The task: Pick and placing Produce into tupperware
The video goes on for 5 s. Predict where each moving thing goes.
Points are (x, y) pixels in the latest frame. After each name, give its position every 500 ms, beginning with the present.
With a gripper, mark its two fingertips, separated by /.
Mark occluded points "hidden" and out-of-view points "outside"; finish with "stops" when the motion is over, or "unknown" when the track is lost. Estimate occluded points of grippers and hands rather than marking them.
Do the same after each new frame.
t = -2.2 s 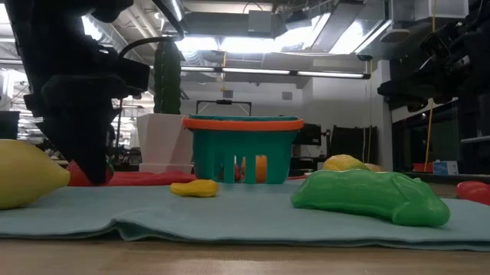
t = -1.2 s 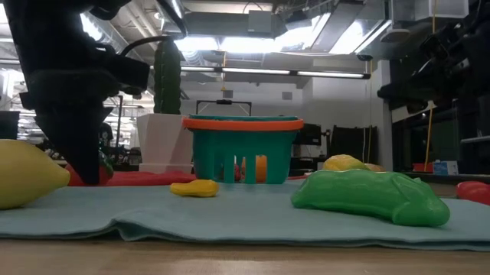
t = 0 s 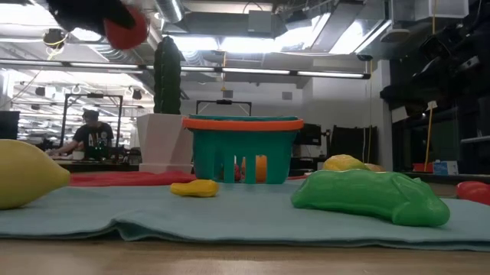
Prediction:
red toy strawberry: (126, 27) (153, 21) (189, 60) (222, 74) (238, 89) (247, 100) hidden (250, 148) (251, 146) (252, 145) (260, 158)
robot's left gripper: (134, 39)/(132, 26) (159, 33)/(162, 21) (192, 67)/(199, 60) (221, 76)/(228, 70) (238, 110)/(242, 107) (248, 106)/(252, 102) (252, 133)/(254, 132) (253, 151)/(255, 152) (254, 148)/(257, 150) stops
robot's right gripper: (386, 95)/(383, 98) (388, 93)/(385, 96) (388, 93)/(385, 96) (388, 93)/(384, 96) (383, 83)/(380, 86) stops

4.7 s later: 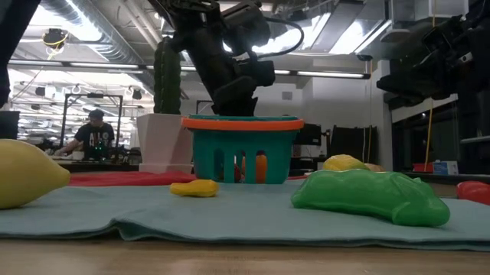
red toy strawberry: (252, 145) (265, 167) (257, 168) (249, 169) stops
robot's left gripper: (256, 147)/(259, 148) (257, 146)/(260, 148) (257, 133)/(259, 133) (239, 101)/(240, 102) (171, 80)/(171, 73) (135, 74)/(122, 61) (110, 75)/(83, 49) (54, 41)/outside (9, 70)/outside (23, 46)/outside (49, 80)/outside
robot's right gripper: (382, 85)/(380, 87) (382, 85)/(380, 87) (382, 86)/(380, 88) (384, 90)/(381, 92) (383, 87)/(380, 89) (382, 88)/(379, 90) (382, 91)/(379, 93) (382, 92)/(379, 94) (382, 92)/(380, 94) (382, 92)/(380, 95) (383, 96)/(380, 99)

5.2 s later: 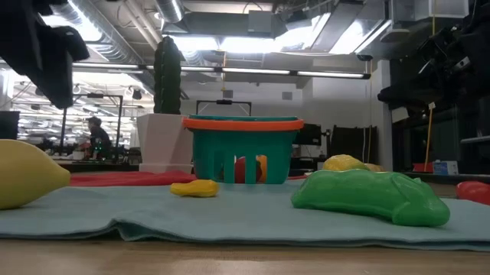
robot's left gripper: (66, 107)/(30, 77) (65, 107)/(25, 77) (69, 113)/(33, 90) (52, 113)/outside (48, 126)/(18, 100) (22, 154)/outside (40, 151)/(14, 136) (24, 131)/outside (29, 103)/outside (41, 119)/(9, 118) (56, 118)/(33, 115)

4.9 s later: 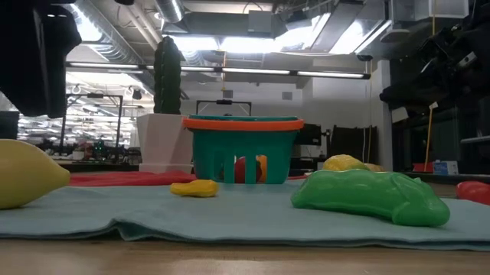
yellow toy lemon: (15, 174) (15, 174) (15, 174) (15, 174) (15, 174) (15, 174) (15, 174) (20, 170) (42, 106) (85, 52) (153, 62)
robot's left gripper: (60, 117)/(38, 116) (44, 126)/(14, 122) (26, 153)/outside (24, 164)/outside (24, 173)/outside (23, 180)/outside (16, 184)/outside (27, 182)/(2, 190) (46, 129)/(18, 122) (105, 51)/(95, 30) (165, 72)/(161, 54)

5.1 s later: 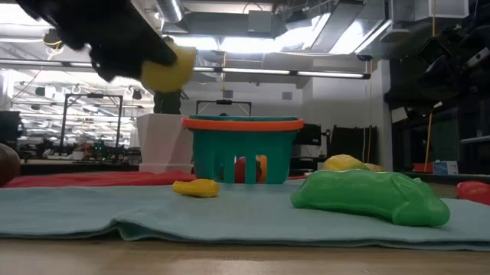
red toy strawberry: (247, 170) (247, 170) (247, 170) (247, 170) (247, 170) (247, 170) (247, 170) (252, 169) (259, 169) stops
yellow toy lemon: (168, 66) (198, 74) (228, 82) hidden hidden hidden hidden hidden hidden hidden hidden
robot's left gripper: (175, 81)/(174, 65) (233, 58)/(230, 40) (244, 90)/(249, 80) (239, 94)/(248, 88) (228, 103)/(235, 100) (230, 120)/(237, 117) (228, 141)/(235, 140) (236, 138)/(243, 137) (248, 117)/(253, 116) (220, 77)/(224, 74) (157, 62)/(143, 48)
robot's right gripper: (392, 97)/(388, 100) (392, 97)/(388, 100) (389, 97)/(386, 100) (383, 97)/(381, 100) (383, 97)/(380, 100) (383, 97)/(380, 100) (383, 97)/(380, 100) (383, 97)/(380, 100) (383, 98)/(380, 100) (383, 97)/(380, 99) (382, 86)/(379, 89)

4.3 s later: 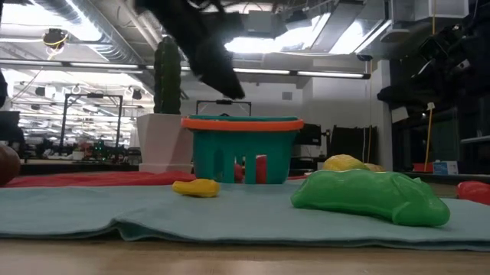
robot's left gripper: (236, 97)/(242, 97) (181, 59)/(175, 48) (128, 66)/(100, 49) (119, 73)/(89, 56) (119, 73)/(89, 57) (120, 74)/(89, 59) (128, 77)/(95, 61) (131, 74)/(88, 62) (115, 90)/(50, 83) (89, 92)/(10, 84) (58, 124)/outside
robot's right gripper: (383, 97)/(380, 99) (383, 97)/(380, 100) (388, 64)/(384, 67) (388, 65)/(384, 69) (386, 67)/(382, 71) (386, 67)/(382, 71) (386, 67)/(382, 71) (386, 65)/(382, 69) (381, 67)/(378, 71) stops

